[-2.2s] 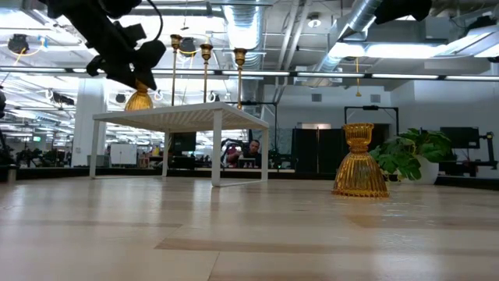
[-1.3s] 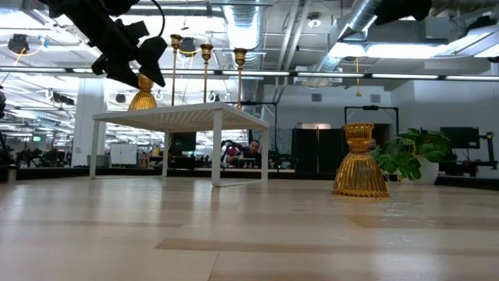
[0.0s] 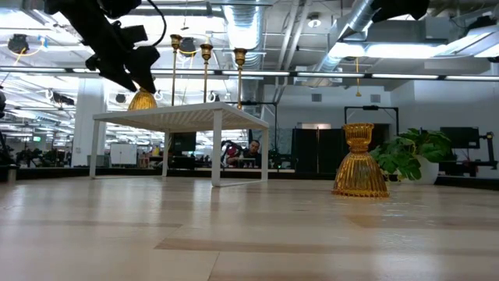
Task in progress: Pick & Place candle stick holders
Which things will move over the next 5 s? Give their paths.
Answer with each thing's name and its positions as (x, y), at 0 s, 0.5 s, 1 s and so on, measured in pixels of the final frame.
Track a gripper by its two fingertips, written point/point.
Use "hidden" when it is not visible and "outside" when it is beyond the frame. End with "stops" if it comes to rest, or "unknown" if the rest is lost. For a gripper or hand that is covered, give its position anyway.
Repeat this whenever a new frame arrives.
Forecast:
robot's left gripper: (137, 88)/(154, 90) (133, 85)/(150, 89) (134, 84)/(151, 89) (133, 83)/(150, 89) (137, 71)/(154, 75) (144, 55)/(162, 55) (150, 31)/(167, 26) outside outside (79, 3)/(78, 3) (48, 14)/(48, 13)
robot's right gripper: (371, 9)/(372, 20) (371, 9)/(372, 20) (371, 9)/(372, 20) (371, 9)/(372, 20) (371, 9)/(373, 21) (372, 10)/(374, 24) (370, 27)/(374, 38) (356, 61)/(354, 70) (360, 71)/(352, 81) (400, 113)/(383, 120) (377, 140)/(364, 145)

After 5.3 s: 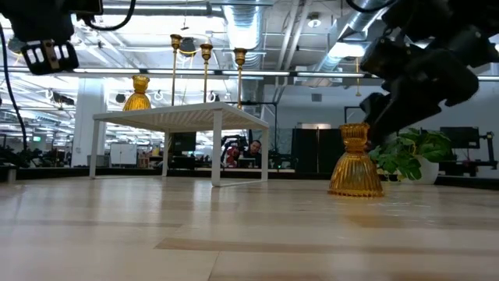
amber ribbed glass candle holder: (356, 161) (356, 161) (356, 161) (356, 161) (356, 161) (356, 161) (354, 160) (352, 159) (350, 159) (349, 159) (344, 154)
robot's left gripper: (63, 24)/(63, 24) (51, 48)/(51, 46) (64, 9)/(64, 8) (66, 7)/(66, 6) (68, 5)/(67, 4) (68, 9)/(68, 8) (76, 20)/(75, 20) (76, 58)/(76, 57) (78, 74)/(78, 74) (85, 72)/(85, 72) (86, 71)/(85, 71)
robot's right gripper: (368, 138)/(354, 143) (362, 143)/(348, 149) (350, 141)/(338, 147) (347, 138)/(336, 145) (346, 137)/(333, 142) (347, 139)/(337, 143) (345, 138)/(337, 143) (339, 137)/(334, 143) stops

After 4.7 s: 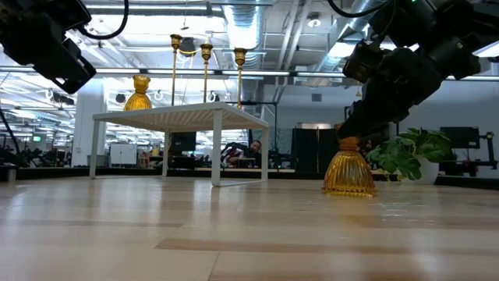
amber ribbed glass candle holder: (349, 159) (341, 151) (315, 109) (289, 68) (254, 45) (197, 55) (181, 72) (188, 86) (191, 87) stops
robot's left gripper: (85, 72)/(85, 72) (87, 70)/(86, 69) (88, 67)/(87, 66) (90, 64)/(89, 63) (90, 63)/(90, 62) (92, 61)/(91, 61) (93, 58)/(93, 57) (94, 56)/(94, 55) stops
robot's right gripper: (337, 137)/(333, 142) (329, 130)/(327, 137) (310, 100)/(309, 107) (289, 47)/(289, 56) (247, 22)/(249, 30) (184, 41)/(189, 47) (177, 55)/(183, 59) (179, 70)/(185, 73) (181, 71)/(192, 76) (192, 60)/(201, 63) (208, 18)/(215, 23)

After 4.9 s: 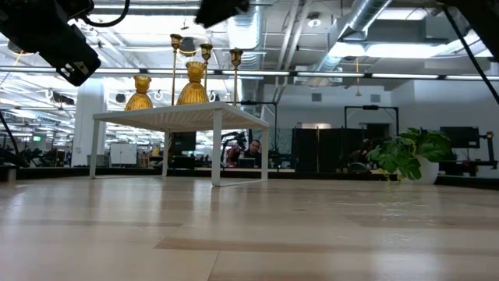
amber ribbed glass candle holder: (193, 87) (193, 87) (193, 87) (193, 87) (193, 87) (191, 88) (183, 94) stops
robot's left gripper: (96, 53)/(95, 52) (97, 50)/(96, 49) (98, 47)/(98, 46) (99, 44)/(99, 43) (100, 42)/(100, 42) (101, 41)/(100, 40) (102, 37)/(102, 36) (103, 35)/(102, 35) (104, 33)/(103, 32) stops
robot's right gripper: (197, 24)/(205, 28) (214, 28)/(214, 28) (213, 56)/(213, 56) (204, 88)/(204, 88) (207, 85)/(207, 85) (200, 97)/(200, 97) (205, 96)/(205, 96) (225, 44)/(225, 44) (242, 15)/(242, 15) (235, 20)/(235, 20) (211, 60)/(211, 60)

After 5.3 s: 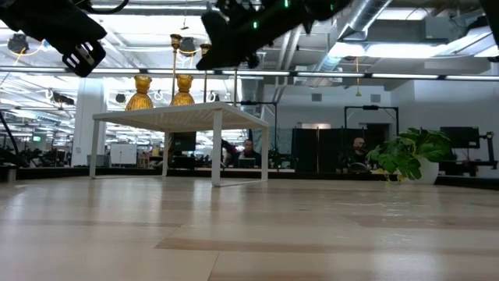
robot's left gripper: (105, 30)/(104, 29) (106, 27)/(106, 26) outside outside outside outside outside outside (173, 11)/(189, 6) (184, 48)/(201, 48) (185, 62)/(203, 64)
robot's right gripper: (197, 66)/(197, 66) outside outside outside outside outside outside outside outside stops

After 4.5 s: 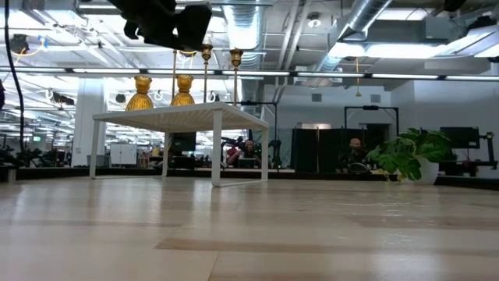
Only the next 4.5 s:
robot's left gripper: (184, 48)/(201, 48) (185, 62)/(203, 64) (180, 76)/(198, 77) (178, 88)/(197, 88) (184, 90)/(197, 90) (188, 87)/(196, 87) (181, 84)/(189, 84) (179, 83)/(188, 83) (176, 84)/(189, 85) (171, 67)/(184, 66)

